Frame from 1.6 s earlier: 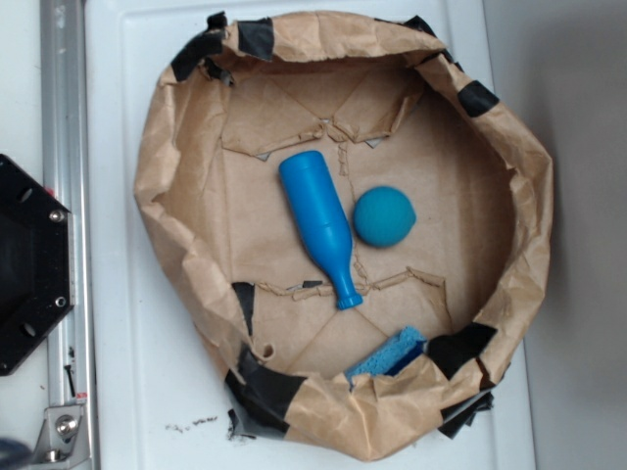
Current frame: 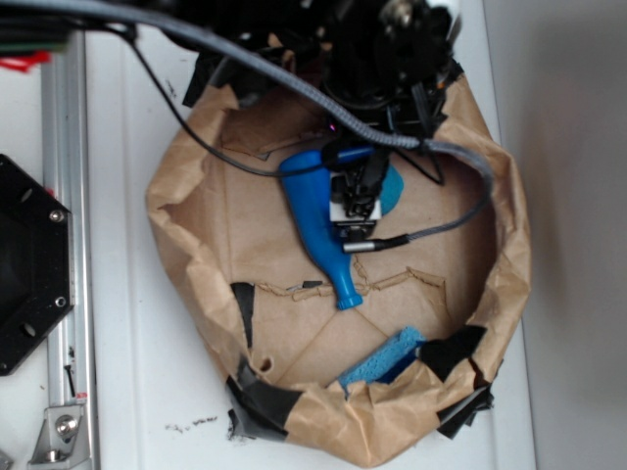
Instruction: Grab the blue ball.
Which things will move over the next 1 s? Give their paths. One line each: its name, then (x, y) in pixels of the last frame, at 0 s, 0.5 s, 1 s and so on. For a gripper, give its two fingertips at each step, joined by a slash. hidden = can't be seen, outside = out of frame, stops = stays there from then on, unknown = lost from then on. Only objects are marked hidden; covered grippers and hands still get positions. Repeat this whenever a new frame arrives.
blue ball: (373, 189) (369, 194) (391, 210)
blue plastic bottle: (318, 223) (280, 224) (269, 226)
black robot gripper: (355, 227)/(380, 147) (350, 232)/(374, 157) (353, 245)/(380, 166)

